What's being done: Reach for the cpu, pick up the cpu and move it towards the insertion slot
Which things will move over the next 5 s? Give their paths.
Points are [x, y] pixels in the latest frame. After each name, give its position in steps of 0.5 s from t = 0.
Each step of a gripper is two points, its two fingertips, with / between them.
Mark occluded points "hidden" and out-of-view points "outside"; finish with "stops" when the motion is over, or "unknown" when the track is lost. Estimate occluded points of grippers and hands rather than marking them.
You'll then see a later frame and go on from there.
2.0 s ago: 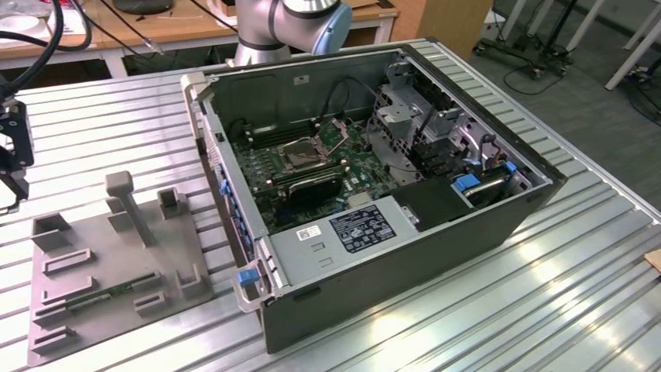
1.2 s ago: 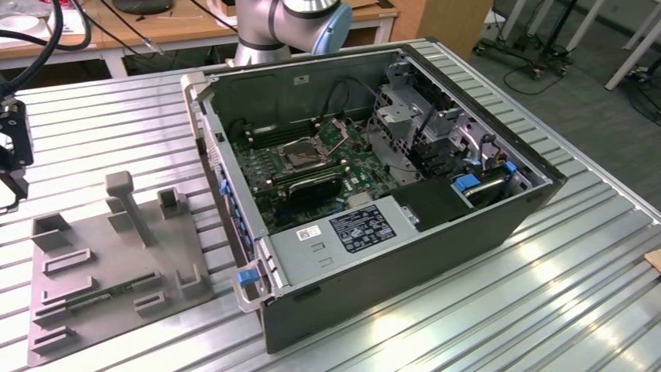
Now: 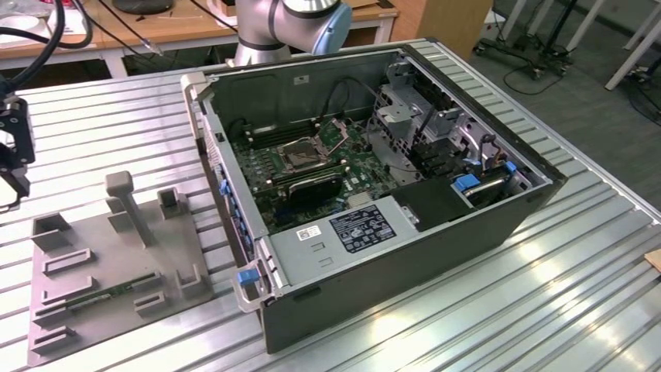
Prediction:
gripper: [41, 211]/outside [42, 211]/outside [44, 211]/outside [45, 210]/outside [47, 210]/outside [50, 209]/[1, 223] [52, 208]/[3, 222] [53, 208]/[5, 222] stops

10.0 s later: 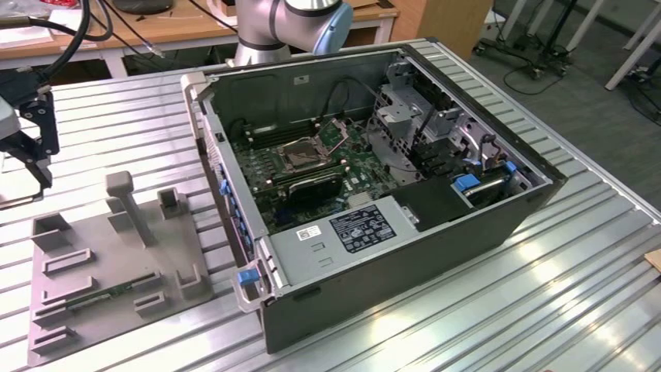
square silver CPU chip: [12, 190] [14, 189] [20, 188] [25, 187] [30, 186] [32, 185] stops
gripper: [61, 203]/[13, 216] [62, 202]/[15, 216] [67, 201]/[20, 214] [70, 200]/[23, 214] [75, 199]/[28, 212] [79, 198]/[32, 211] stops

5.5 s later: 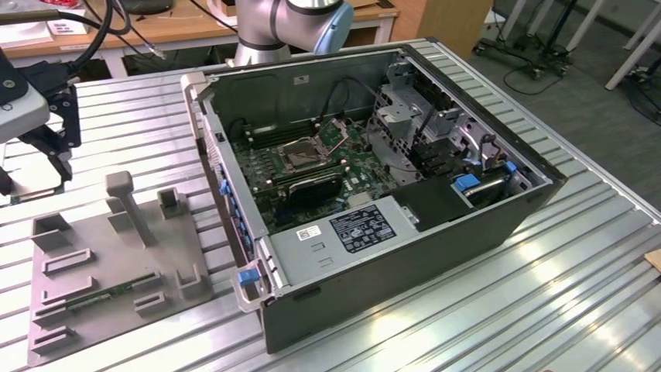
square silver CPU chip: [35, 182] [34, 181] [33, 179] [33, 178] [35, 178] [42, 176] [49, 175] [56, 174] [63, 173] [75, 170] [89, 167]
gripper: [79, 195]/[33, 209] [79, 195]/[32, 208] [78, 194]/[31, 207] [78, 193]/[31, 206] [80, 192]/[33, 206] [85, 191]/[38, 204] [90, 190]/[44, 203] [96, 188]/[51, 201] [103, 186]/[59, 199] [114, 183]/[69, 196] [126, 180]/[83, 192]

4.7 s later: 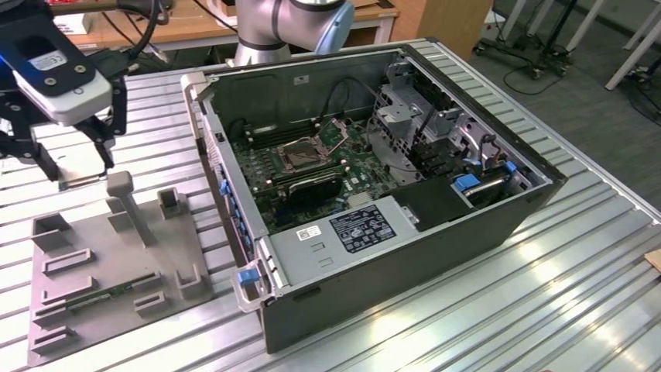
square silver CPU chip: [81, 168] [94, 166] [107, 163] [117, 161] [125, 159] [128, 159] [130, 158] [134, 157] [137, 156] [141, 155] [143, 155]
gripper: [118, 182]/[74, 194] [131, 179]/[88, 191] [142, 176]/[100, 188] [151, 173]/[110, 185] [157, 172]/[117, 183] [160, 171]/[120, 182] [161, 171]/[121, 182] [162, 170]/[122, 182] [165, 169]/[126, 181] [170, 168]/[130, 179] [172, 167]/[133, 179]

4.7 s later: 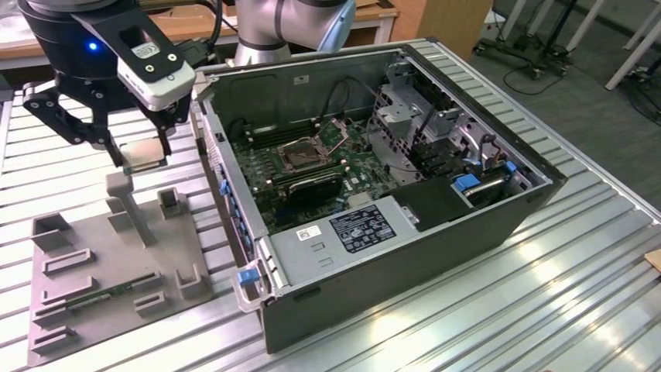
square silver CPU chip: [143, 155] [143, 155] [144, 155] [147, 154] [152, 153] [157, 152] [162, 150] [168, 149] [173, 148] [178, 147] [183, 145]
gripper: [172, 168]/[132, 179] [173, 167]/[133, 179] [173, 167]/[134, 178] [176, 166]/[137, 177] [181, 165]/[142, 176] [185, 164]/[147, 175] [190, 163]/[152, 174] [195, 161]/[157, 172] [200, 160]/[163, 171] [205, 159]/[168, 169] [209, 158]/[173, 168]

